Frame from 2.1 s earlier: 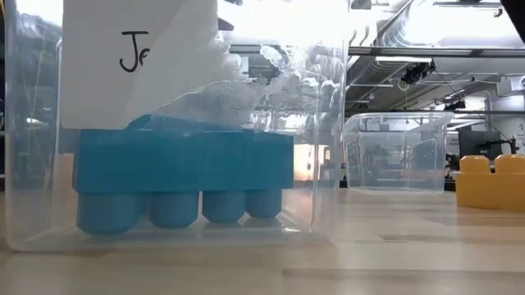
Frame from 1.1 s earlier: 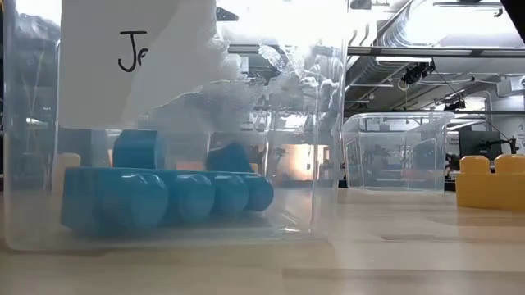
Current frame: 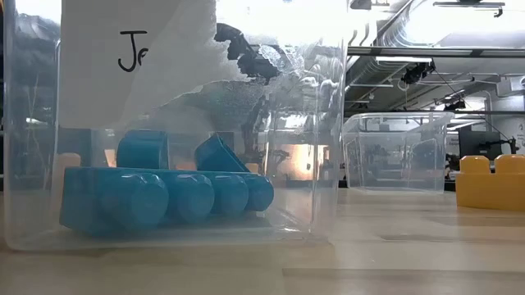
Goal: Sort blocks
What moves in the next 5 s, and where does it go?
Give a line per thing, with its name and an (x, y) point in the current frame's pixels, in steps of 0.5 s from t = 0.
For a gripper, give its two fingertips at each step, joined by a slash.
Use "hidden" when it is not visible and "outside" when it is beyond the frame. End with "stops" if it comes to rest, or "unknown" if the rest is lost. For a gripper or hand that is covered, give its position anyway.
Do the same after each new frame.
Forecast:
robot's left gripper: (232, 148)/(248, 148) (238, 152)/(247, 152) (246, 140)/(251, 141) (237, 154)/(242, 155) (234, 164)/(238, 165) (234, 158)/(235, 159) (243, 64)/(245, 61) outside outside outside outside

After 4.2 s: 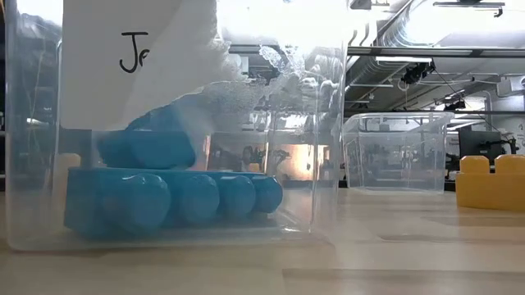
long blue four-stud block: (169, 201) (170, 201) (171, 201) (172, 201) (172, 201) (172, 201) (172, 201) (172, 201) (172, 201) (177, 200) (190, 191)
blue block: (148, 142) (148, 144) (148, 147) (148, 150) (148, 150) (148, 150) (148, 150) (148, 150) (148, 150) (152, 153) (157, 158)
blue two-stud block: hidden hidden hidden hidden hidden hidden hidden hidden hidden (466, 78) (413, 15)
robot's left gripper: outside outside outside outside outside outside outside outside outside outside (84, 111)/(91, 115)
robot's right gripper: outside outside outside outside outside outside outside outside outside (430, 37)/(447, 67) (375, 3)/(395, 43)

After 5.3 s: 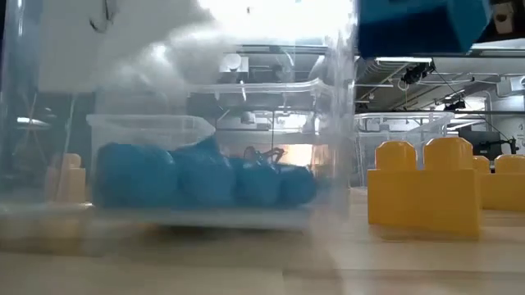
clear plastic bin with torn label: (177, 107) (179, 126) stops
long blue four-stud block: (200, 179) (197, 201) stops
blue two-stud block: (422, 16) (441, 44) hidden (235, 115) (224, 143) (221, 150) (221, 150) (221, 150) (221, 150) (224, 150) (227, 149)
robot's left gripper: (81, 112)/(86, 117) (37, 102)/(40, 111) (9, 25)/(17, 10) outside outside outside outside outside outside outside outside
robot's right gripper: outside/(414, 38) (427, 42)/(443, 68) outside outside outside outside outside outside outside outside outside

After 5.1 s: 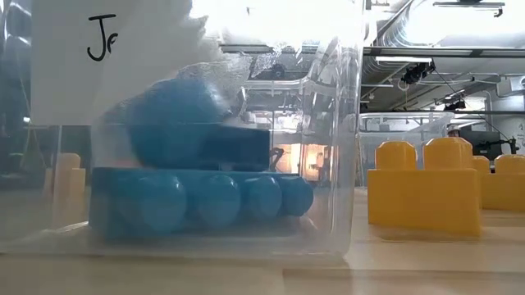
large blue block: (164, 116) (145, 127) (137, 131) stops
small yellow block: hidden hidden hidden hidden hidden hidden hidden (302, 103) (381, 98) hidden hidden
robot's left gripper: outside outside outside outside outside outside outside outside outside outside (159, 39)/(164, 19)
robot's right gripper: outside outside (250, 47)/(268, 75) (262, 119)/(273, 138) (252, 151)/(265, 160) (251, 177)/(268, 178) (258, 169)/(265, 170) (296, 84)/(302, 86) (380, 94)/(388, 93) (384, 97)/(406, 97) (334, 59)/(352, 68)

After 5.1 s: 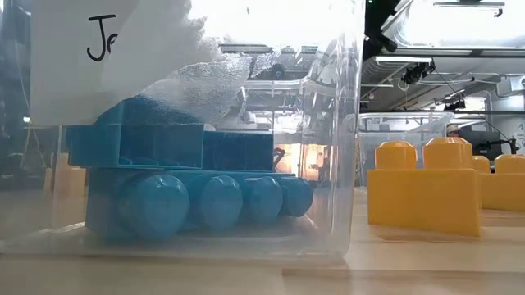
yellow block: (66, 179) (66, 179) (66, 179) (66, 179) (72, 174) hidden (354, 57) (377, 116) (367, 172) (363, 182) (363, 182)
robot's left gripper: (131, 64)/(136, 49) (81, 129)/(64, 125) (84, 151)/(63, 148) (77, 167)/(55, 165) (69, 177)/(58, 177) (213, 74)/(213, 71) (339, 55)/(343, 50) (376, 63)/(384, 55) (285, 55)/(291, 44) outside outside
robot's right gripper: (331, 58)/(349, 68) (330, 59)/(347, 69) (330, 60)/(347, 69) (330, 60)/(347, 69) (330, 60)/(347, 69) (327, 35)/(342, 49) (322, 19)/(336, 35) (319, 9)/(332, 26) outside/(350, 17) outside/(360, 30) (427, 32)/(456, 68)

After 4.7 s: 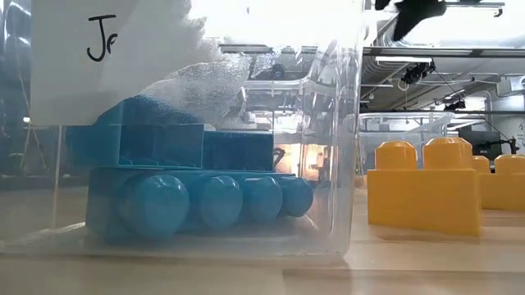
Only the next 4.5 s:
clear plastic bin with torn label: (179, 126) (179, 126) (158, 128) stops
long blue four-stud block: (195, 202) (195, 202) (176, 202) stops
blue two-stud block: (233, 152) (233, 152) (222, 152) stops
large blue block: (137, 131) (137, 131) (116, 129) stops
yellow two-stud block: (424, 188) (424, 188) (424, 188) (419, 188) (489, 77) (403, 75) (390, 147) (387, 180) stops
robot's right gripper: (380, 11)/(396, 41) (428, 67)/(452, 110) (444, 181)/(442, 181) (473, 213)/(469, 207) outside (402, 85)/(415, 84) (381, 115)/(410, 114) (426, 83)/(460, 90) (453, 153)/(523, 165) (455, 153)/outside

